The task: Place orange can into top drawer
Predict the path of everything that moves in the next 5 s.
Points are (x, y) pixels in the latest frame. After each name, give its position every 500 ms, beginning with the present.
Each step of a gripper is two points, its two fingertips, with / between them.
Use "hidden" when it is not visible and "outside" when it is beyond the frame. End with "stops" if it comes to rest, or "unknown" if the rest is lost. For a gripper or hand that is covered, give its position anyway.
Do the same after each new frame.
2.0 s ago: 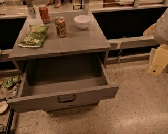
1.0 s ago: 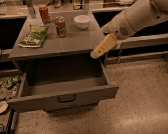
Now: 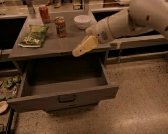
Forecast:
robot gripper: (74, 54)/(86, 31) (68, 55)/(84, 34) (64, 52)/(84, 35) (61, 48)/(81, 34) (59, 45)/(79, 30) (57, 40)/(77, 26) (54, 34)/(74, 21) (52, 32)/(71, 19) (51, 28)/(63, 19) (52, 25)/(57, 19) (54, 23)/(59, 17)

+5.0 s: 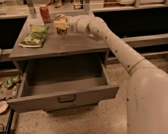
orange can: (61, 25) (65, 32) (70, 38) (72, 42) (72, 50) (71, 57) (70, 62) (66, 67) (61, 72) (59, 75) (59, 76)
robot gripper: (54, 23)/(59, 17) (58, 30)/(63, 23) (62, 37)/(67, 29) (64, 41)/(69, 33) (65, 50)/(69, 41) (64, 58)/(67, 49) (63, 63)/(66, 53) (59, 68)/(62, 59) (55, 74)/(58, 64) (53, 78)/(55, 68) (53, 80)/(54, 68)

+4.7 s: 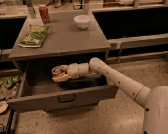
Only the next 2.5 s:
robot gripper: (52, 79)/(54, 69) (53, 80)/(54, 67) (56, 82)/(56, 65) (59, 80)/(59, 64) (62, 70)/(62, 65) (63, 55)/(62, 52)

